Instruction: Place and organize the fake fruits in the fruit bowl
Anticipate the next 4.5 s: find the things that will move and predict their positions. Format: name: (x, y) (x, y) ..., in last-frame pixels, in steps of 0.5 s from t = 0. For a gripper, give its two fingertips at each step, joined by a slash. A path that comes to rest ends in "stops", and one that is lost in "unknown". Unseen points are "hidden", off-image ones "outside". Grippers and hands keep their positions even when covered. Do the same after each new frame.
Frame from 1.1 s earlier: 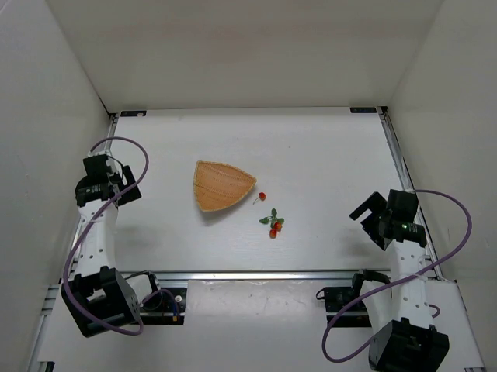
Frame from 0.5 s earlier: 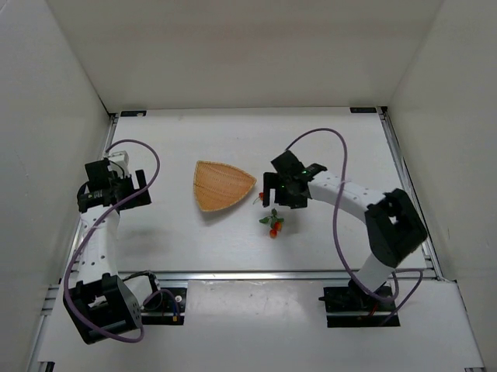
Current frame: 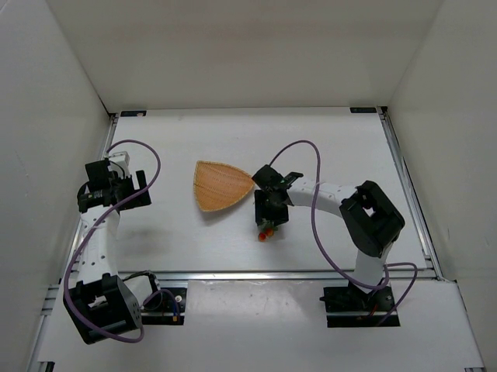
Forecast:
fake berry sprig with green leaves: (266, 228) (268, 229) (218, 180) (229, 186) stops
red cherry with stem: (261, 197) (261, 197) (261, 197) (261, 197) (261, 197) (261, 197) (264, 198) hidden (208, 181) (208, 182)
robot's left gripper: (123, 203)/(149, 198) (123, 203)/(149, 198) (126, 201)/(151, 198) (128, 197)/(153, 195) (128, 198)/(154, 196) (128, 198)/(154, 196) (133, 196)/(159, 198) (149, 210)/(168, 227) (146, 220)/(165, 237) (145, 219)/(165, 235)
robot's right gripper: (259, 223)/(274, 224) (267, 223)/(267, 223) (214, 159)/(220, 159) (235, 172)/(251, 173) (259, 188)/(269, 193) (259, 192)/(268, 199) (264, 196)/(269, 199) (250, 167)/(257, 169) (213, 180)/(231, 183) (246, 166)/(271, 168)

